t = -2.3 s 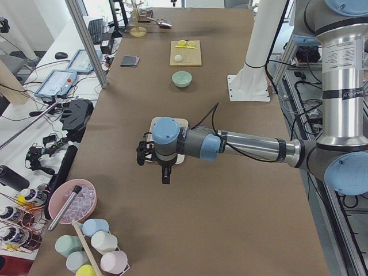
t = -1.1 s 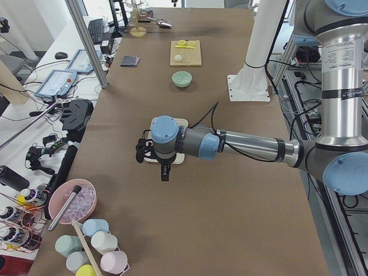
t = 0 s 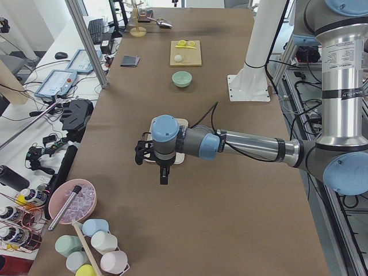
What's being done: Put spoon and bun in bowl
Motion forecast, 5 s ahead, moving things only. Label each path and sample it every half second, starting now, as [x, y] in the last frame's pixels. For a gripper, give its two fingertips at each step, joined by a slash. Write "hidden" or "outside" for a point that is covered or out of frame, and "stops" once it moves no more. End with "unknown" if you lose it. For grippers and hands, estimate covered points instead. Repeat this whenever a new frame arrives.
white spoon: hidden hidden [162, 147] [162, 147] [162, 147] [162, 147] [162, 147] [162, 147] [162, 147] [161, 142] [161, 130]
robot's left gripper: [164, 181]/[166, 161] [157, 177]/[160, 157] [150, 158]/[152, 141] [152, 143]/[151, 128] [152, 144]/[150, 131] [154, 148]/[152, 136] [154, 152]/[152, 142] [156, 153]/[154, 144] [157, 154]/[156, 146] [157, 152]/[157, 149] [157, 137]/[157, 136]
robot's right gripper: [175, 5]/[173, 1] [175, 6]/[173, 2] [175, 10]/[173, 7] [176, 15]/[175, 12] [177, 21]/[175, 18] [177, 31]/[175, 27] [177, 38]/[176, 34] [177, 39]/[176, 35] [177, 41]/[176, 37] [177, 43]/[176, 38] [177, 46]/[176, 42]

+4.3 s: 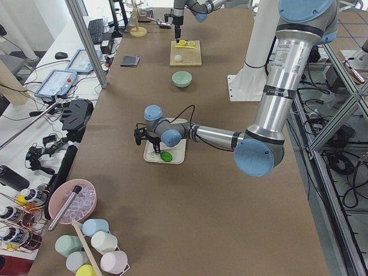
white spoon: [162, 147] [161, 135] [162, 121] [168, 100] [174, 79] stops
white round bun: [178, 58] [178, 58] [178, 58] hidden hidden hidden hidden hidden hidden [178, 78] [178, 78]
robot's left gripper: [157, 154]/[156, 148] [157, 146]/[157, 145] [159, 120]/[159, 119] [167, 96]/[166, 95] [172, 80]/[172, 79] [173, 77]/[172, 76] [173, 78]/[173, 75] [174, 78]/[171, 67] [168, 91]/[165, 78] [162, 104]/[161, 90] [161, 108]/[159, 94]
robot's right gripper: [177, 42]/[176, 38] [177, 43]/[176, 39] [178, 51]/[176, 46] [178, 55]/[177, 50] [178, 57]/[177, 53] [178, 58]/[177, 56] [177, 57]/[176, 56] [173, 58]/[173, 57] [174, 63]/[174, 62] [179, 70]/[179, 68] [179, 67]/[179, 62]

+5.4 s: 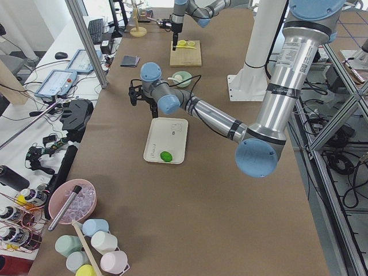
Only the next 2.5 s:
robot's left gripper: [155, 117]/[152, 102] [144, 147]/[148, 131] [143, 173]/[150, 154] [157, 195]/[163, 175] [161, 202]/[166, 181] [158, 201]/[164, 180]
robot's right gripper: [174, 49]/[173, 45] [170, 24]/[168, 20] [170, 12]/[168, 8] [170, 8]/[168, 3] stops

